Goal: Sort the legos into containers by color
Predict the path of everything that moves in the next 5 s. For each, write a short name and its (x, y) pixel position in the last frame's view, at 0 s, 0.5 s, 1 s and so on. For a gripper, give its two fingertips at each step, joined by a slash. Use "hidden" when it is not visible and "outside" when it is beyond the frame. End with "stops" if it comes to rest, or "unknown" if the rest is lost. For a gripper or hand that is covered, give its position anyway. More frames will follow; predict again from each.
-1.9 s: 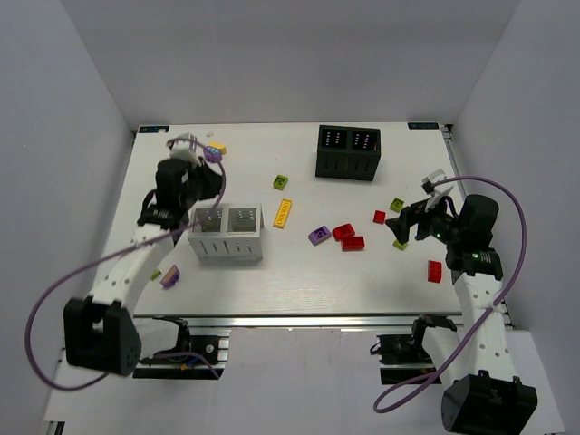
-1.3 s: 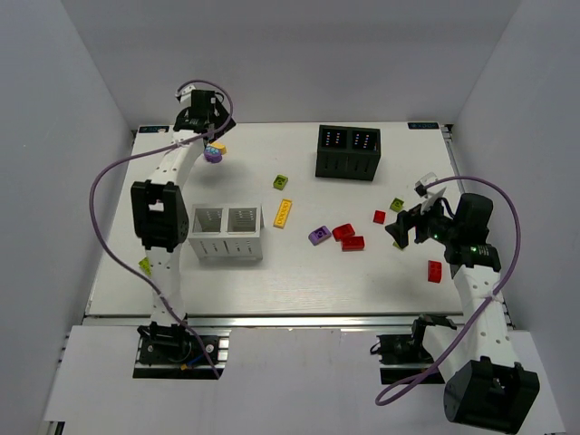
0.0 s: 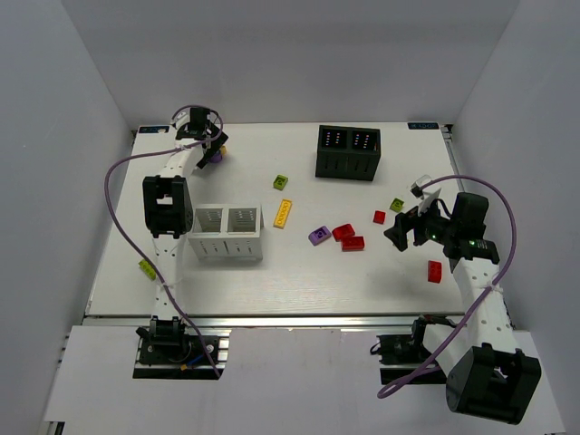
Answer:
round purple lego with blue flower print: (213, 155) (212, 157) (210, 159) (208, 161) (208, 161) (208, 159) hidden hidden (225, 137) (257, 122) (291, 168)
curved yellow lego: (218, 150) (218, 152) (217, 155) (216, 158) (216, 158) (215, 160) (214, 161) (213, 161) (232, 142) (268, 126) (303, 175)
robot's left gripper: (205, 161)/(221, 143) (206, 161)/(220, 145) (202, 164)/(217, 150) (195, 168)/(215, 154) (194, 165)/(215, 153) (198, 168)/(220, 158) (200, 167)/(218, 158) (205, 166)/(215, 161) (224, 151)/(233, 148) (261, 126)/(265, 127) (296, 189)/(297, 195)
robot's right gripper: (385, 231)/(406, 216) (384, 232)/(405, 217) (384, 232)/(404, 216) (383, 232)/(404, 216) (383, 232)/(404, 216) (383, 232)/(404, 216) (384, 233)/(404, 216) (383, 233)/(404, 216) (383, 233)/(403, 216) (373, 229)/(389, 211) (343, 209)/(345, 189)

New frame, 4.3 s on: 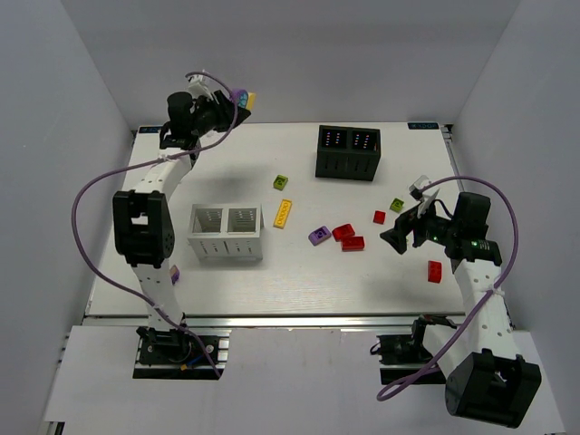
round purple lego with blue flower print: (239, 100) (285, 157) (300, 184) (310, 192) (312, 193) (314, 192) (314, 190) (315, 192) (317, 201) (317, 204) (294, 181)
curved yellow lego: (250, 102) (298, 164) (312, 193) (322, 200) (324, 201) (326, 200) (327, 198) (328, 200) (330, 207) (330, 211) (334, 210)
robot's left gripper: (242, 114)/(250, 113) (291, 173)/(293, 176) (305, 200)/(306, 206) (314, 207)/(316, 212) (317, 209)/(318, 215) (318, 208)/(320, 214) (319, 205)/(320, 211) (318, 203)/(321, 214) (319, 187)/(322, 203) (319, 202)/(319, 209) (300, 179)/(305, 186)
robot's right gripper: (380, 233)/(400, 215) (355, 204)/(362, 183) (334, 209)/(333, 190) (320, 205)/(324, 187) (320, 201)/(323, 190) (321, 203)/(322, 192) (321, 205)/(322, 194) (321, 202)/(322, 195) (326, 213)/(325, 204) (326, 213)/(324, 205) (330, 213)/(330, 205)

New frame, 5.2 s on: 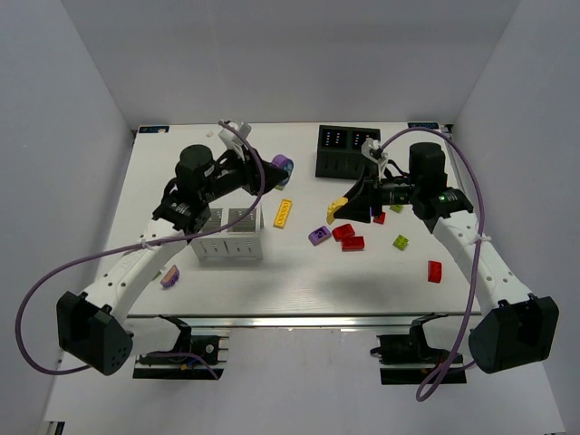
round purple lego with blue flower print: (282, 169) (237, 190) hidden hidden hidden (211, 228) hidden hidden hidden hidden hidden
curved yellow lego: (336, 209) (341, 210) (342, 210) (337, 212) (310, 216) (248, 216) (247, 223) (246, 230) (246, 230) hidden hidden
robot's left gripper: (279, 168)/(288, 173) (214, 201)/(226, 200) (192, 225)/(205, 222) (190, 222)/(215, 217) (207, 208)/(207, 208) (180, 220)/(207, 219) (184, 223)/(212, 224) (223, 219)/(231, 221) (299, 221)/(313, 232) (317, 217)/(335, 235) (311, 220)/(326, 236)
robot's right gripper: (333, 213)/(334, 205) (337, 212)/(340, 204) (339, 213)/(342, 205) (334, 216)/(337, 209) (303, 220)/(304, 211) (244, 220)/(245, 209) (239, 219)/(242, 207) (251, 190)/(251, 190) (364, 181)/(378, 175) (396, 191)/(407, 188) (398, 194)/(408, 190)

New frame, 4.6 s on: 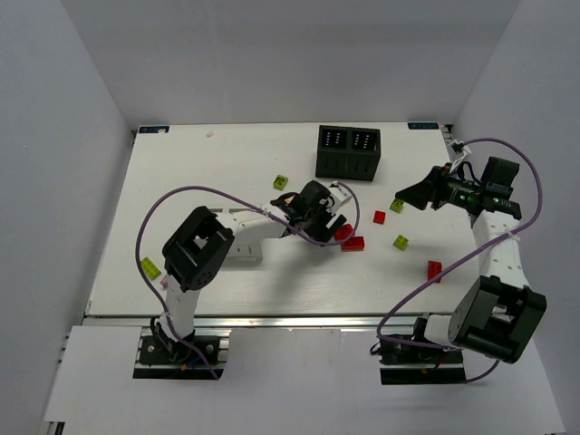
rectangular purple lego: hidden hidden hidden hidden (245, 169) hidden hidden (210, 224) hidden hidden hidden
robot's left gripper: (312, 219)/(330, 237) (312, 221)/(326, 236) (314, 226)/(326, 238) (317, 229)/(324, 237) (261, 173)/(273, 177) (199, 202)/(211, 200) (197, 208)/(209, 205) (197, 209)/(213, 206) (201, 203)/(225, 203) (199, 203)/(229, 205) (200, 205)/(232, 206)
robot's right gripper: (396, 193)/(406, 189) (398, 194)/(408, 191) (400, 195)/(409, 191) (402, 196)/(410, 192) (402, 197)/(410, 193) (401, 199)/(409, 194) (400, 201)/(409, 195) (400, 206)/(407, 199) (418, 216)/(433, 213) (425, 226)/(442, 224) (416, 224)/(427, 222)

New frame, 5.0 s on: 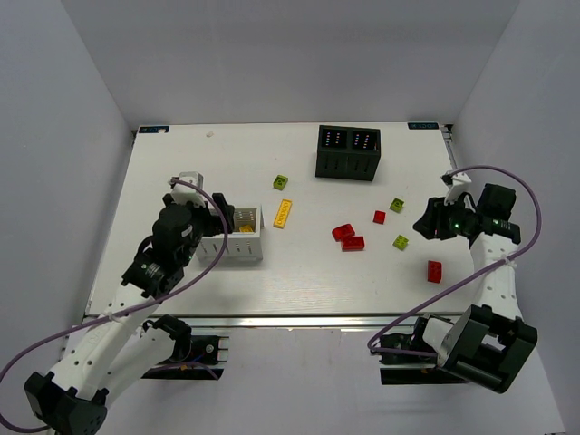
robot's left gripper: (200, 205)/(232, 206) (191, 212)/(223, 205) (179, 218)/(209, 210) (172, 250)/(194, 235) (158, 271)/(176, 247) (149, 279)/(165, 255) (162, 278)/(171, 251) (159, 289)/(165, 261) (162, 289)/(167, 262) (167, 289)/(170, 268) (170, 283)/(171, 275)
robot's right gripper: (414, 225)/(426, 223) (406, 231)/(417, 225) (412, 230)/(424, 224) (407, 222)/(419, 213) (395, 231)/(404, 220) (386, 237)/(394, 226) stops

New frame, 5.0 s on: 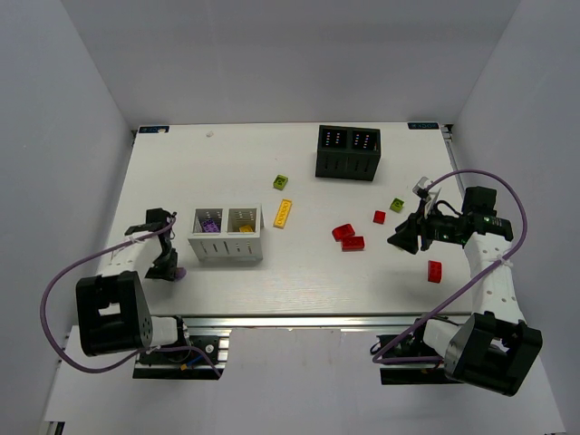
half-round purple lego with orange print: (176, 273) (166, 230) (162, 192) (196, 205) (206, 218) (209, 220) (211, 220) hidden (211, 220) stops
robot's left gripper: (170, 280)/(171, 272) (148, 243)/(148, 234) (154, 191)/(158, 183) (193, 203)/(200, 199) (199, 214)/(211, 209) (198, 195)/(200, 195) (230, 185)/(252, 190) (297, 173)/(310, 177) (284, 190)/(305, 199) (276, 200)/(296, 208) (276, 205)/(291, 210)
robot's right gripper: (388, 239)/(395, 229) (388, 238)/(395, 229) (388, 237)/(396, 227) (388, 237)/(396, 227) (387, 237)/(395, 227) (383, 240)/(391, 229) (387, 205)/(403, 199) (407, 198)/(407, 198) (409, 198)/(412, 198) (412, 200)/(415, 200) (415, 201)/(417, 201)

